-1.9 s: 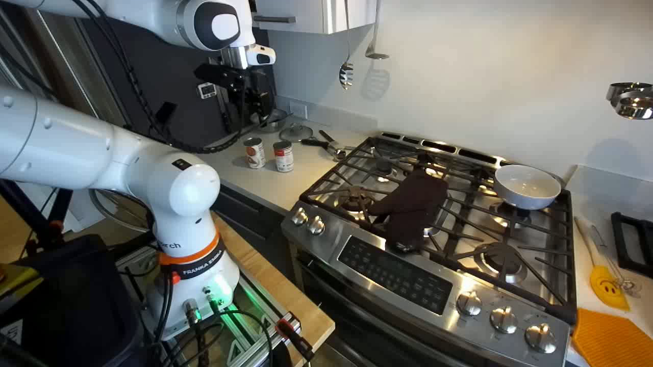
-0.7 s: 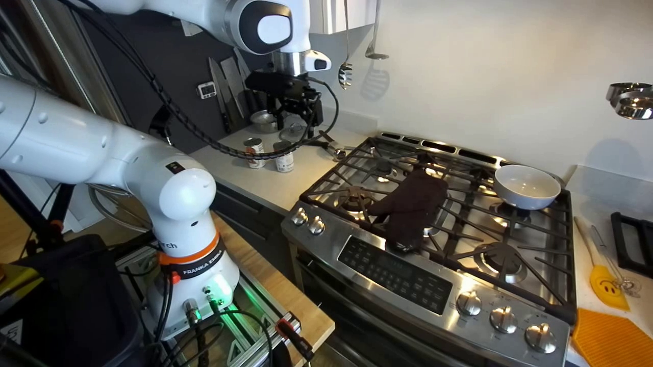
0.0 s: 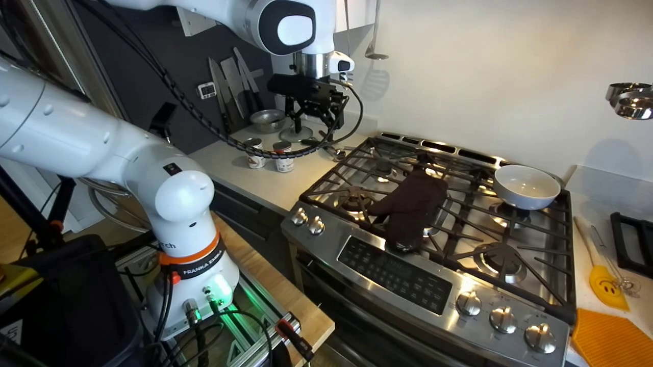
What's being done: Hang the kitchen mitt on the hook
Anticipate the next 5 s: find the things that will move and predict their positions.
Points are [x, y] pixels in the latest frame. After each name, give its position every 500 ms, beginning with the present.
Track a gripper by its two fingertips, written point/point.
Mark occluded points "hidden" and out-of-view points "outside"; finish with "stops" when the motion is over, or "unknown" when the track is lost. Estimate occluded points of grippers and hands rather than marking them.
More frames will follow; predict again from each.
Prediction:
gripper: [328, 142]/[299, 134] [328, 142]/[299, 134] [357, 139]/[327, 131] [373, 143]/[342, 132] [383, 146]/[352, 132] [396, 157]/[368, 131] [426, 177]/[403, 150] [433, 198]/[412, 171] [440, 205]/[418, 178] [445, 201]/[422, 177] [448, 205]/[426, 183]

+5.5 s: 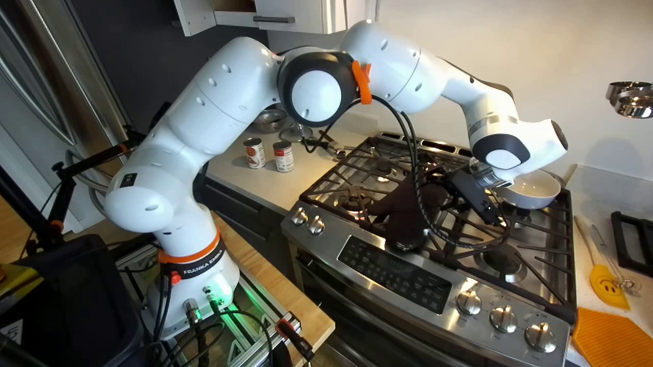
dark brown oven mitt: [411, 207] [411, 207] [411, 207] [411, 207] [411, 207] [413, 206] [420, 200] [426, 186] [425, 166] [420, 152] [415, 137]
gripper: [439, 209]/[420, 188] [433, 216]/[417, 197] [429, 216]/[420, 205] [429, 216]/[421, 206] [426, 211]/[423, 207] [429, 204]/[425, 201] [434, 192]/[430, 189] [441, 173]/[437, 171] [432, 149]/[427, 149] [420, 128]/[415, 128] [417, 126]/[412, 126]

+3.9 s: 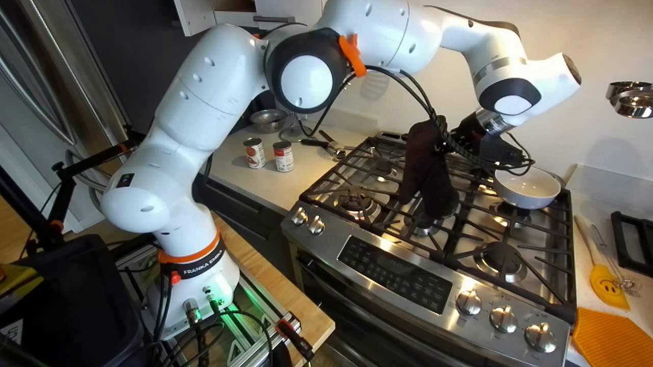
dark brown oven mitt: [426, 170] [422, 156] [417, 141] [412, 126] [407, 103] [402, 81] [399, 57] [403, 32] [405, 24] [401, 23] [399, 16]
gripper: [435, 156]/[431, 155] [423, 132]/[418, 132] [418, 126]/[413, 126] [419, 118]/[414, 120] [414, 86]/[409, 88] [414, 68]/[409, 71] [414, 60]/[408, 63] [418, 27]/[412, 31] [419, 20]/[413, 23] [417, 21]/[410, 25] [413, 11]/[407, 14]

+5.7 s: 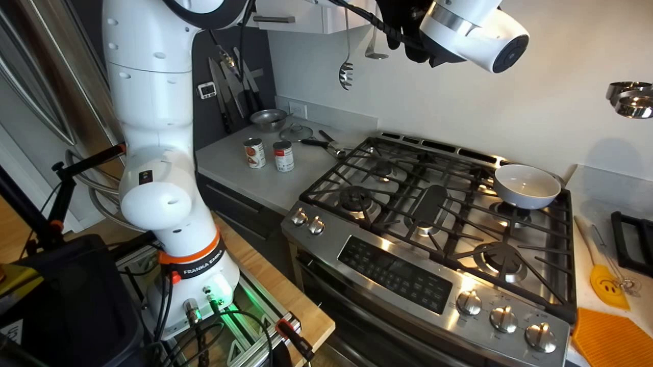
dark brown oven mitt: [405, 4] [407, 6] [407, 9] [409, 16] [408, 18] [404, 20] [398, 22] [390, 22] [382, 23] [377, 24] [374, 25]
gripper: outside outside outside [429, 4]/[422, 4] [428, 5]/[421, 6] [421, 12]/[415, 11] [419, 14]/[414, 13] [404, 17]/[399, 16] [394, 16]/[389, 14] [390, 19]/[385, 17] [386, 20]/[382, 18]

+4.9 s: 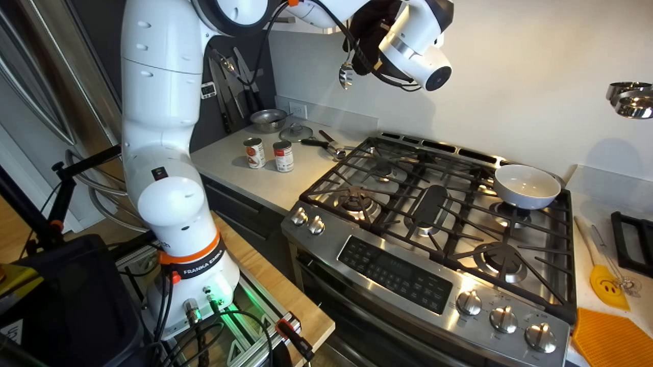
dark brown oven mitt: [374, 24] [374, 26] [372, 29] [370, 32] [359, 38] [354, 42] stops
gripper: [387, 20]/[382, 18] [387, 22]/[382, 20] [387, 25]/[382, 24] [387, 29]/[382, 27] [393, 28]/[376, 23] [399, 26]/[376, 19] [406, 42]/[382, 34] [395, 58]/[371, 47] [380, 61]/[355, 48] [371, 59]/[346, 44] [369, 59]/[342, 43]

